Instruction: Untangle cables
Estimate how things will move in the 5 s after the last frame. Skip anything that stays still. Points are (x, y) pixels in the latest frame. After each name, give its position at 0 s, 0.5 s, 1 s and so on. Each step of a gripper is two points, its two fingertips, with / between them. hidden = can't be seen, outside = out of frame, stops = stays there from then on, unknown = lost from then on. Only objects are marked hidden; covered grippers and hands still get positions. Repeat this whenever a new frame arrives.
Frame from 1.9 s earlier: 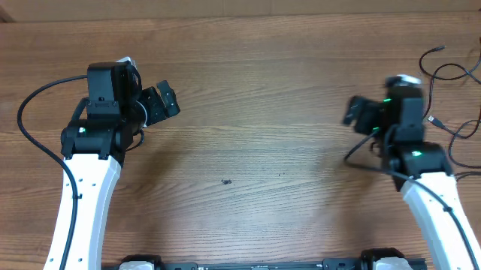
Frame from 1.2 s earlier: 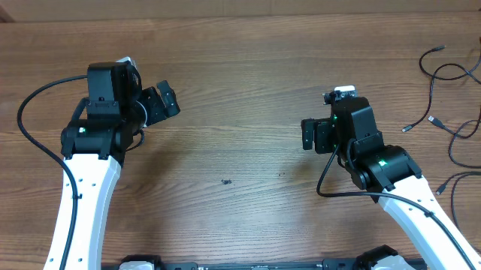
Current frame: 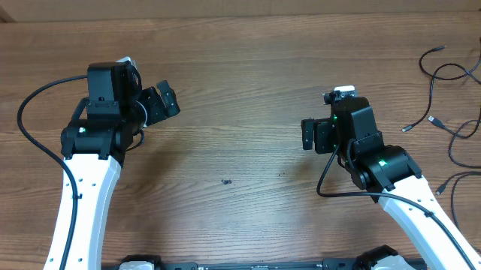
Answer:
robot's left gripper: (137, 108)/(173, 93) (137, 108)/(173, 93) (137, 108)/(173, 93) (137, 108)/(173, 93) (137, 108)/(173, 93) (137, 108)/(173, 93) (137, 108)/(173, 93) (139, 103)/(178, 90) (142, 108)/(181, 103) (137, 129)/(175, 133) (134, 144)/(172, 148)

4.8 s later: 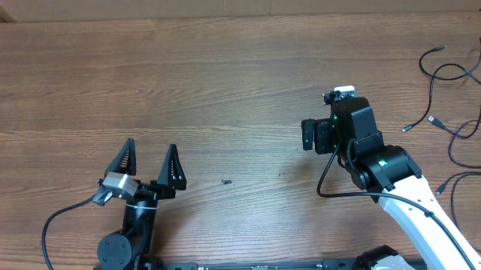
robot's left gripper: (134, 139)/(173, 144) (134, 146)/(174, 151) (144, 157)/(183, 160) stops
robot's right gripper: (304, 125)/(343, 120) (304, 125)/(343, 120) (304, 125)/(343, 120) (304, 125)/(343, 120) (304, 125)/(343, 120) (304, 125)/(343, 120) (304, 125)/(343, 120) (306, 124)/(346, 120) (332, 125)/(373, 126) (334, 148)/(373, 147) (334, 162)/(371, 161)

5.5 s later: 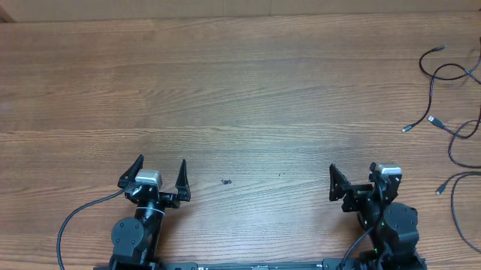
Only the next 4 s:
robot's right gripper: (333, 167)/(369, 165) (336, 156)/(373, 153) (333, 158)/(372, 150) stops

